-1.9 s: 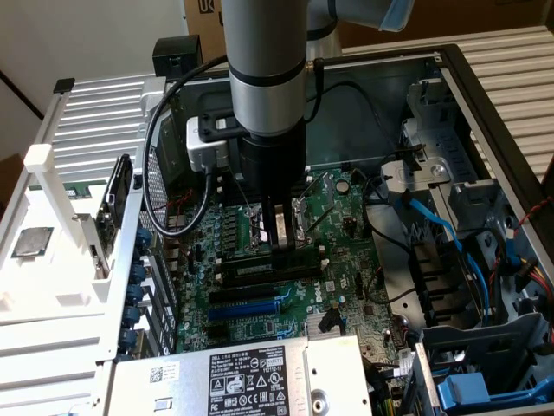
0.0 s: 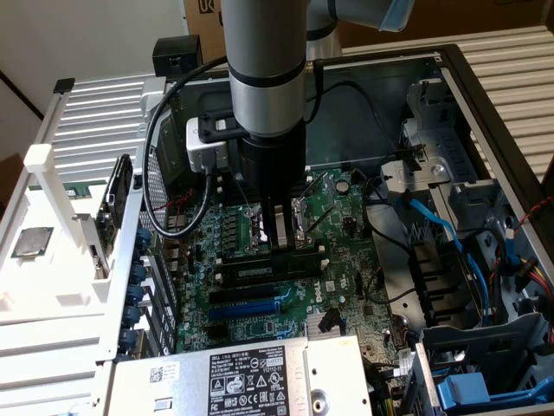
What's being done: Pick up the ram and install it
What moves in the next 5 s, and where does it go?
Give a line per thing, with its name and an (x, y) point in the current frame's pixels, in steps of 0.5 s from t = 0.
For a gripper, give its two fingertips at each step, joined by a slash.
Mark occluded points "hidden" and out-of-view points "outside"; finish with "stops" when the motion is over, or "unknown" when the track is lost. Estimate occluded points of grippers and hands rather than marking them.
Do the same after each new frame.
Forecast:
black robot gripper: (280, 270)/(279, 266) (280, 268)/(279, 260) (280, 266)/(279, 255) (280, 262)/(278, 250) (280, 259)/(278, 247) (279, 257)/(278, 250) (279, 256)/(278, 252) (279, 256)/(278, 252) (278, 256)/(277, 253) (275, 257)/(274, 254) (274, 257)/(273, 254)

